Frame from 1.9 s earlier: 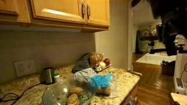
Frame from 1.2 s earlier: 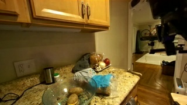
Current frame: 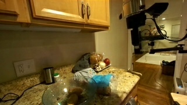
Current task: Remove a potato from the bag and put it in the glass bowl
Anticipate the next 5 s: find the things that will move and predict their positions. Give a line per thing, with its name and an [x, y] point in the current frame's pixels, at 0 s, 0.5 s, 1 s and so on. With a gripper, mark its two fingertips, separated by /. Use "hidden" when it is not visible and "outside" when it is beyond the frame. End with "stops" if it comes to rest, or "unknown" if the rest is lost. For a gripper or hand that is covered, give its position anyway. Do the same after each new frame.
gripper: [139, 49]/[138, 53] [138, 49]/[136, 53] [136, 57]/[134, 63] [142, 66]/[140, 74] [142, 71]/[141, 80] [139, 73]/[137, 82] [137, 76]/[133, 84] [133, 76]/[128, 84] [130, 77]/[125, 84] [127, 77]/[122, 84] [123, 76]/[116, 82]

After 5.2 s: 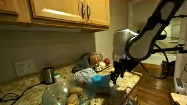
gripper: [121, 78]/[115, 84] [119, 81]/[113, 87] [116, 79]/[109, 85] [114, 81]/[106, 86] [113, 83]/[104, 87] [111, 84]/[102, 87] [109, 83]/[99, 86] [108, 84]/[99, 86] [109, 84]/[99, 87] [110, 85]/[100, 88] [111, 87]/[102, 90]

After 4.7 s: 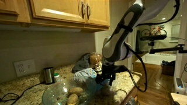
brown potato: [105, 90] [106, 90] [108, 88] [110, 87] [110, 86] [111, 83] [112, 76] [110, 69] [105, 64] [100, 63] [96, 63]
gripper: [110, 85]/[100, 88] [112, 88]/[103, 91] [112, 88]/[105, 91] [111, 88]/[107, 89] [111, 87]/[107, 89] [111, 82]/[106, 84] [112, 77]/[107, 79] [109, 69]/[105, 70] [104, 64]/[100, 66] [96, 62]/[94, 64] [92, 63]/[90, 65]

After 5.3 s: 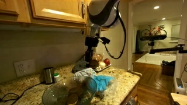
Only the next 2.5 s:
brown potato: [93, 64] [90, 70] [86, 76] [85, 82] [84, 88] [82, 98]
gripper: [89, 65]/[88, 67] [83, 70]/[82, 72] [81, 77]/[80, 80] [81, 84]/[80, 87] [82, 87]/[81, 90] [82, 84]/[81, 90]

